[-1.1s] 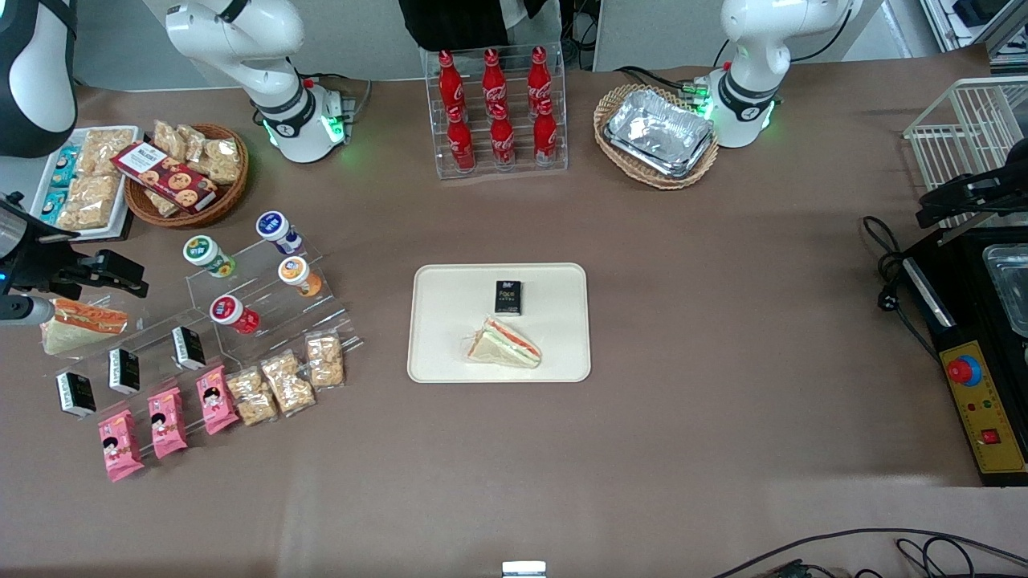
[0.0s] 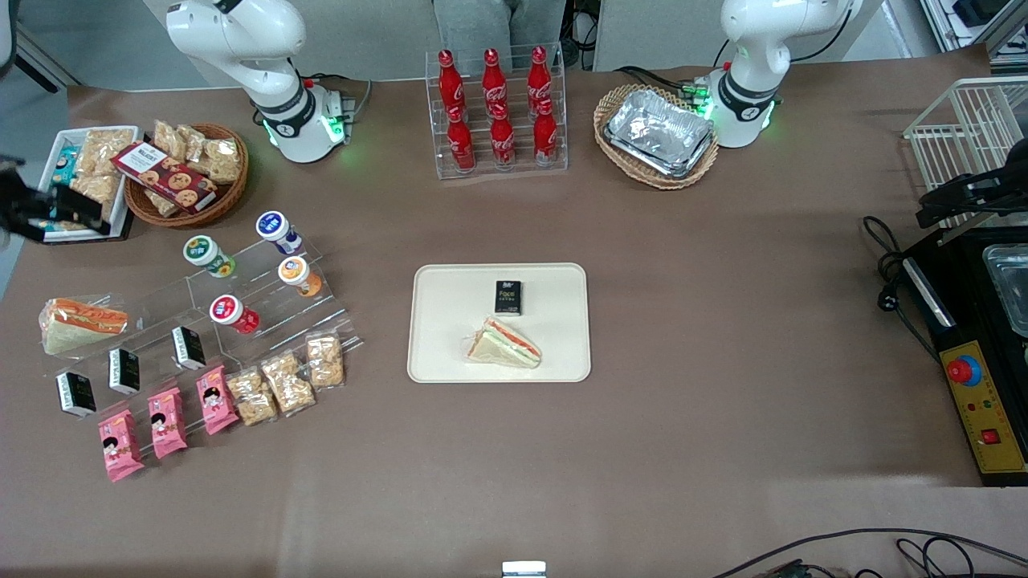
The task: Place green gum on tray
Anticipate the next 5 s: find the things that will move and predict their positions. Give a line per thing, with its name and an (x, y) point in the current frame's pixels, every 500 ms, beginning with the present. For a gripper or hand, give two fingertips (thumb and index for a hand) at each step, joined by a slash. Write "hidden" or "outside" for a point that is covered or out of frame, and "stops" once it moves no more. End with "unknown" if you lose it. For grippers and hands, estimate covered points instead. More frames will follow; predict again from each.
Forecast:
green gum bottle: (209, 255) (209, 255) (209, 255) (209, 255) (209, 255) (209, 255) (201, 255) (182, 241) (209, 221) (321, 247) (395, 275)
gripper: (49, 235)/(108, 228) (86, 178)/(140, 170) (120, 196)/(173, 189) (160, 234)/(207, 228) (177, 248)/(222, 243) (185, 253)/(225, 249) (193, 255)/(221, 252) (145, 231)/(176, 228) (188, 197)/(222, 195) (305, 224)/(337, 228) (385, 268)/(412, 273)

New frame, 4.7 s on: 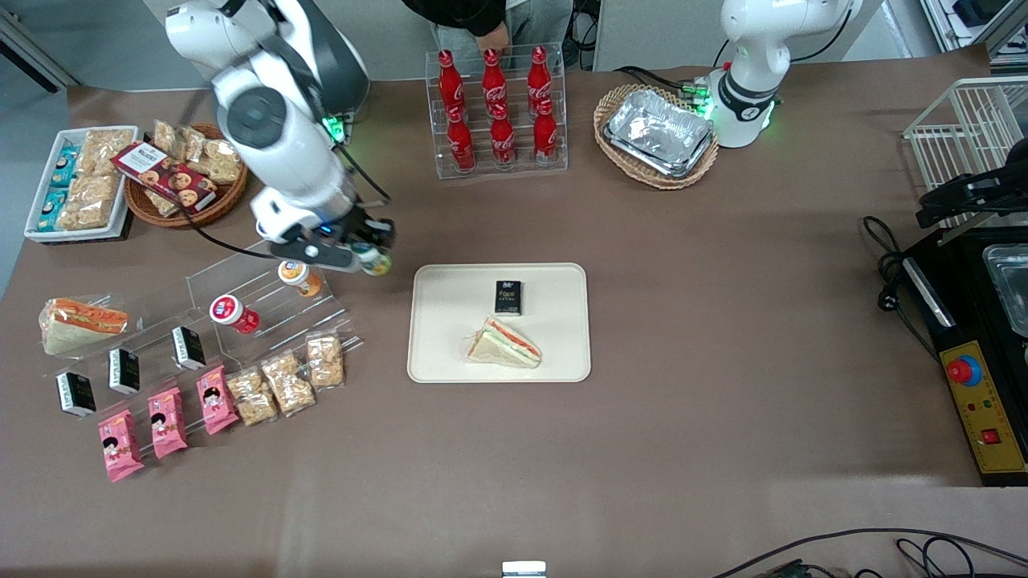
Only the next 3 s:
green gum bottle: (369, 258) (414, 286) (439, 290) stops
human hand: (506, 40)/(496, 50) (487, 54)/(477, 66) (493, 52)/(483, 63) stops
gripper: (353, 244)/(382, 248) (400, 275)/(426, 280) (425, 283)/(449, 288) (427, 283)/(458, 290) (360, 285)/(404, 295) (219, 267)/(273, 272) (61, 262)/(118, 266)

